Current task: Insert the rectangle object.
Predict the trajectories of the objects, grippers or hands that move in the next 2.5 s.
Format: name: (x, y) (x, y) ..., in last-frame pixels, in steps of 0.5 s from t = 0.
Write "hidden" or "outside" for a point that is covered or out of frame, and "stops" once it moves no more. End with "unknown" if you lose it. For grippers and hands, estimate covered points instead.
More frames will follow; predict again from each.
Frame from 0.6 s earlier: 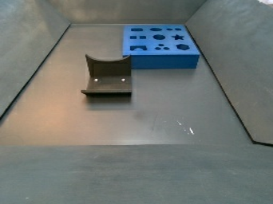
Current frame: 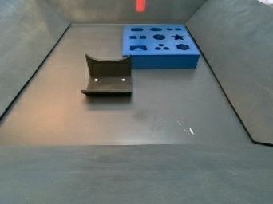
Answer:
red rectangular peg: (140, 5) (139, 9) (140, 11) (140, 12) (136, 13) (136, 16)

